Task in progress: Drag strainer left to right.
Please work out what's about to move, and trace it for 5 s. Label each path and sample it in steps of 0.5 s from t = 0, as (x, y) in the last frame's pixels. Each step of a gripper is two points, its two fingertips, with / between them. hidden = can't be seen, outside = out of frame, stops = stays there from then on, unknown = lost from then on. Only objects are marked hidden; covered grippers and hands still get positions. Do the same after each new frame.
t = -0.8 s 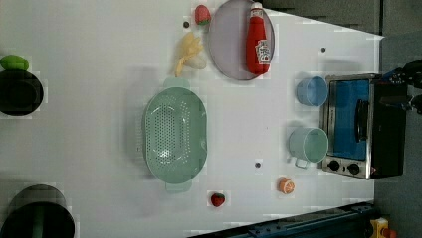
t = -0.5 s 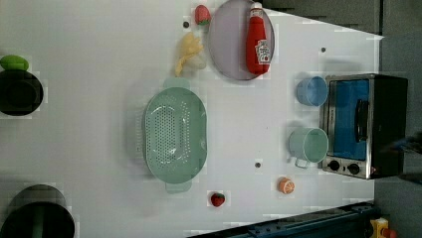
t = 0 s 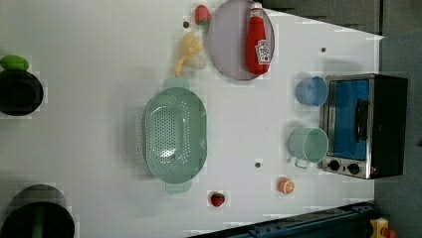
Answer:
green oval strainer: (173, 135) (173, 135) (173, 135) (174, 136) (174, 137) (175, 137) (187, 137) (206, 137) (230, 135) (255, 134) (268, 131)
black robot gripper: outside (281, 153)/(313, 177) (212, 144)/(232, 175) (182, 139)/(194, 171) (179, 135)/(186, 166) (183, 123)/(188, 154) (196, 123)/(199, 154) (215, 124)/(216, 153) (236, 120)/(239, 149) (258, 121)/(260, 148) (271, 118)/(272, 144)

